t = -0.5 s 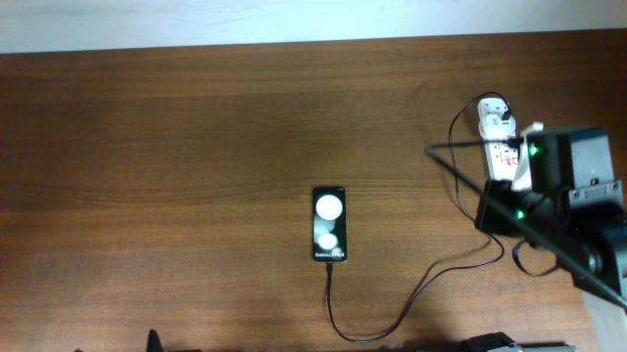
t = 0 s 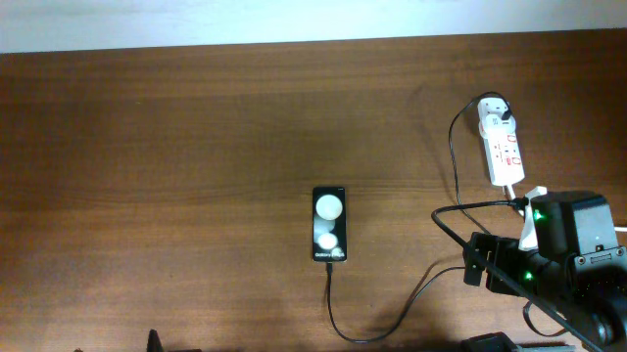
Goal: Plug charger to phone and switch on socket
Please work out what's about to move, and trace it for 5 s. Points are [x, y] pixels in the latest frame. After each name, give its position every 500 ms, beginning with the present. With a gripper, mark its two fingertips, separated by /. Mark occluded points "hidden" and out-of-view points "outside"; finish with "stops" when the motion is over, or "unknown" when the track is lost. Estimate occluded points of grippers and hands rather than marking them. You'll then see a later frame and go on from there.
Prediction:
robot's right gripper: [466, 251]/[529, 261] [475, 259]/[539, 269] [487, 266]/[552, 276] [508, 282]/[575, 293] [566, 243]/outside outside [502, 201]/[545, 217] [480, 194]/[518, 207] [467, 201]/[507, 216] stops

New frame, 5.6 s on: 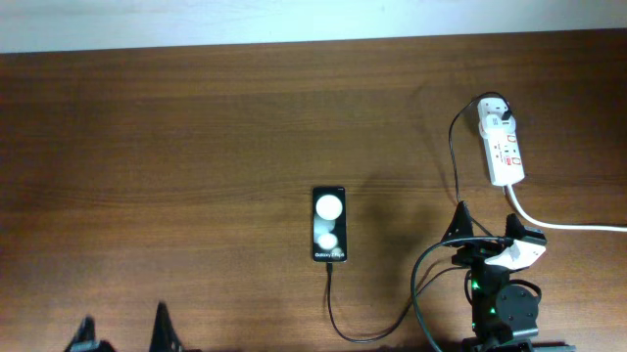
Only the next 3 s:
robot's left gripper: [93, 315]/[161, 299] [146, 250]/[201, 244] [167, 229]/[220, 232] [169, 224]/[220, 226] stops

